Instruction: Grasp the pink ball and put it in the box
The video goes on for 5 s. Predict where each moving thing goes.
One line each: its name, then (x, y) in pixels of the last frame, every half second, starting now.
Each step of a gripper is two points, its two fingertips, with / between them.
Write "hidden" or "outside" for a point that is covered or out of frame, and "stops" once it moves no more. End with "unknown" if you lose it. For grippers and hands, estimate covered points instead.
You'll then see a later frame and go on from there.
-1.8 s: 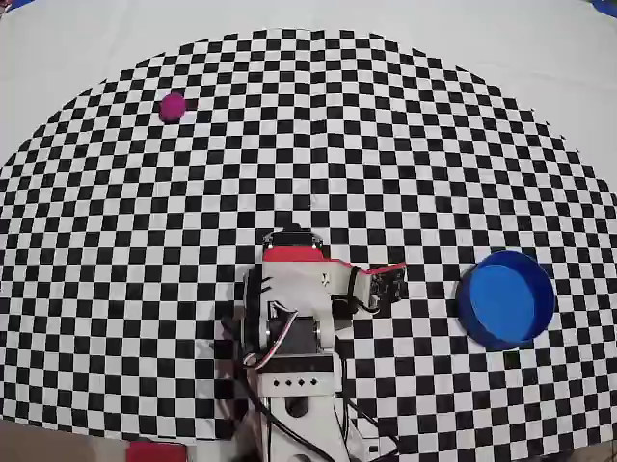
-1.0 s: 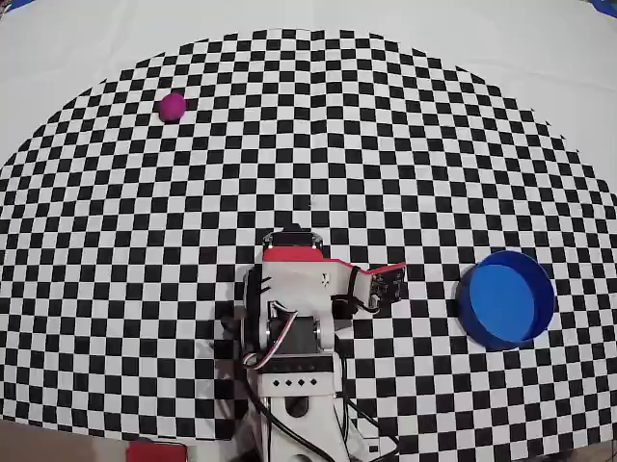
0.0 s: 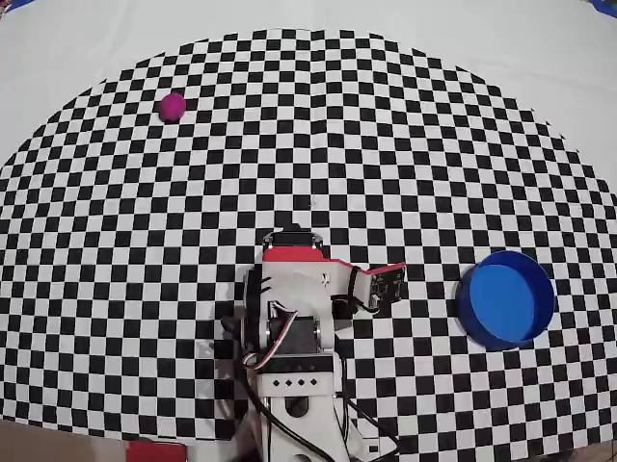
gripper: (297, 206)/(297, 206) (297, 206)/(297, 206) (297, 206)/(297, 206) (297, 206)/(297, 206) (297, 206)/(297, 206) (297, 206)/(297, 206) (297, 206)/(297, 206) (297, 206)/(297, 206) (297, 197)/(297, 197) (296, 143)/(296, 143) (298, 124)/(290, 112)

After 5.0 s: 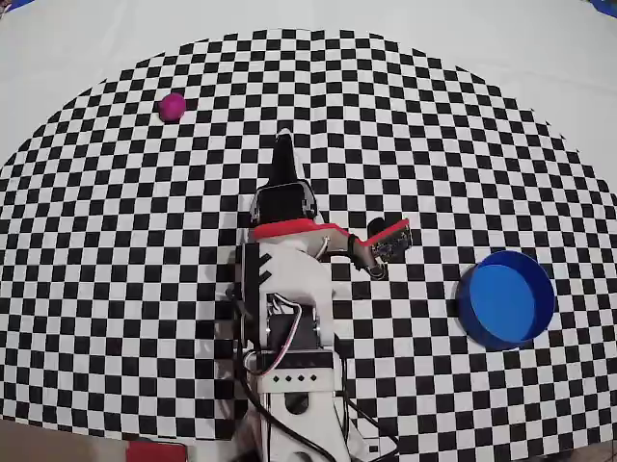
gripper: (298, 124)/(290, 112) (303, 128)/(262, 118) (306, 125)/(261, 128) (301, 125)/(254, 129) (274, 124)/(227, 132) (228, 129)/(183, 145) (208, 138)/(165, 156) (209, 142)/(167, 160) (205, 133)/(165, 150) (200, 120)/(161, 136) (195, 110)/(158, 126)

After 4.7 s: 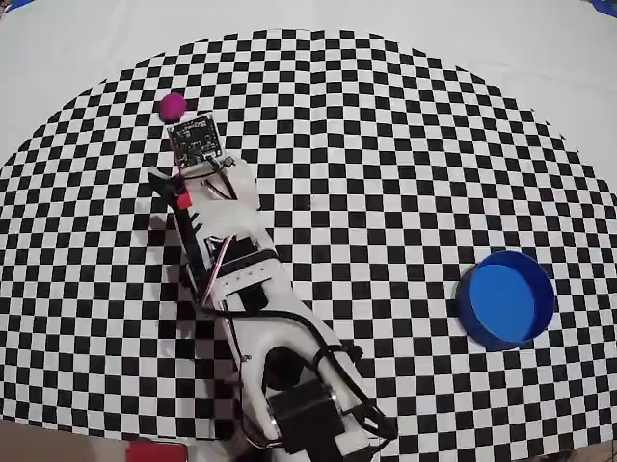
gripper: (198, 117)/(160, 133) (194, 106)/(157, 122) (190, 96)/(154, 111) (186, 86)/(151, 101) (186, 78)/(153, 91) (184, 71)/(152, 84) (184, 66)/(152, 79) (186, 64)/(156, 76) stops

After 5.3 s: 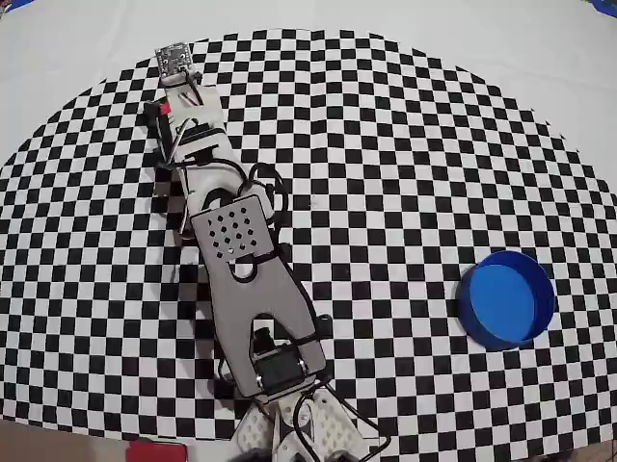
gripper: (186, 63)/(156, 74) (186, 64)/(157, 76) (187, 70)/(158, 82) (187, 70)/(158, 82) (184, 71)/(172, 76) (184, 71)/(172, 76) (182, 61)/(169, 66) (180, 53)/(167, 58) (181, 53)/(167, 58) (193, 51)/(178, 57) (206, 54)/(190, 59)

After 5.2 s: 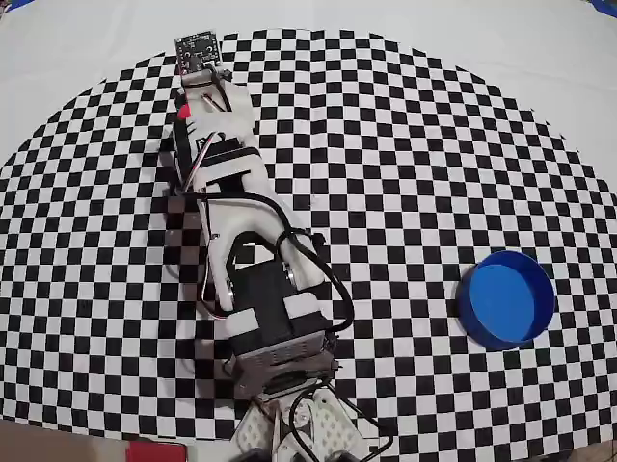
gripper: (209, 52)/(194, 56) (213, 50)/(197, 55) (215, 54)/(198, 59) (227, 62)/(209, 67) (257, 84)/(239, 88) (289, 88)/(271, 89) (334, 102)/(315, 101) (374, 113)/(355, 110) (409, 129)/(390, 124) (453, 153)/(436, 145) (492, 174)/(476, 163)

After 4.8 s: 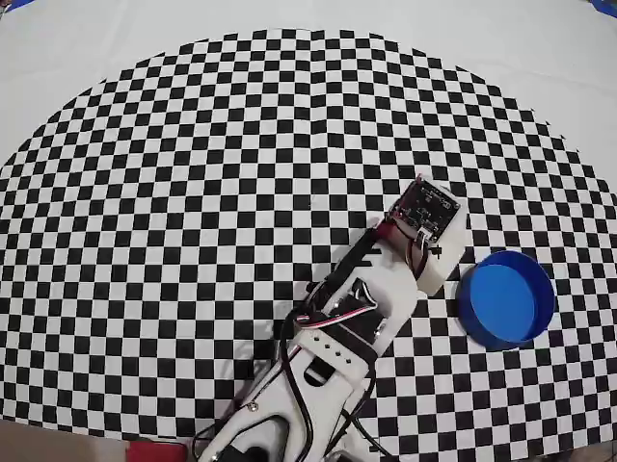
pink ball: hidden hidden (486, 247) (497, 265) (503, 277) hidden hidden hidden hidden hidden hidden
gripper: (479, 166)/(463, 156) (512, 193)/(497, 181) (534, 221)/(521, 207) (548, 243)/(536, 228) (554, 257)/(542, 241) (554, 260)/(543, 245) (546, 269)/(535, 254) (547, 270)/(537, 255) (554, 268)/(544, 253) (556, 268)/(546, 254) (563, 270)/(554, 256)

